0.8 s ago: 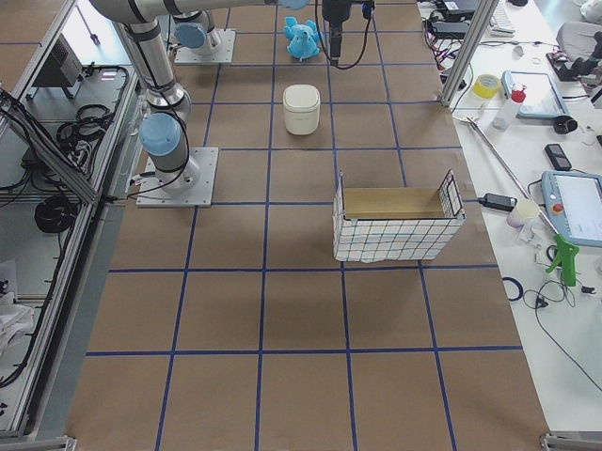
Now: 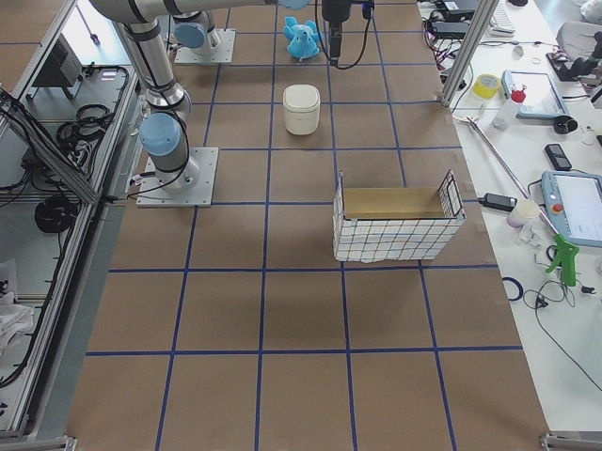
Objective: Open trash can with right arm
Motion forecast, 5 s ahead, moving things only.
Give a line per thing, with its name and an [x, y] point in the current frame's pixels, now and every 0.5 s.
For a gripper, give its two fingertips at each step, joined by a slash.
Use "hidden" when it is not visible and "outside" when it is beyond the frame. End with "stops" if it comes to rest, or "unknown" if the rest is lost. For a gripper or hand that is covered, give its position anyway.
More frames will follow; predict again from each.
black robot gripper: [335, 66]/[335, 58] [334, 64]/[334, 59] [334, 63]/[334, 60] [332, 61]/[332, 59] [325, 58]/[325, 56] [316, 70]/[316, 68] [308, 85]/[308, 83] [304, 95]/[304, 93] [304, 97]/[304, 95] [304, 99]/[304, 97] [306, 94]/[306, 92]

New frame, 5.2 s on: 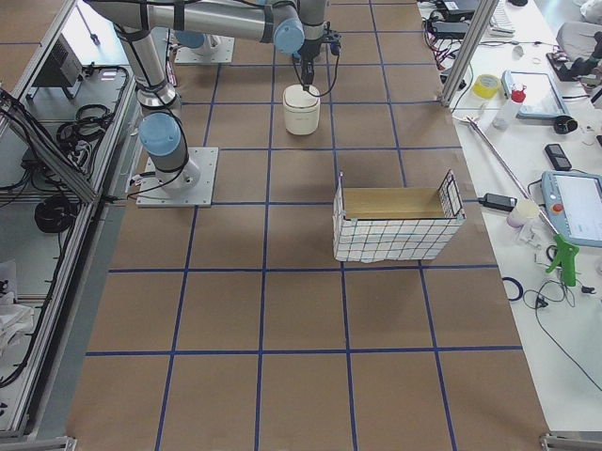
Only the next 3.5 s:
black robot gripper: [307, 90]/[307, 88] [321, 71]/[321, 69] [326, 67]/[326, 65] [330, 66]/[330, 64] stops

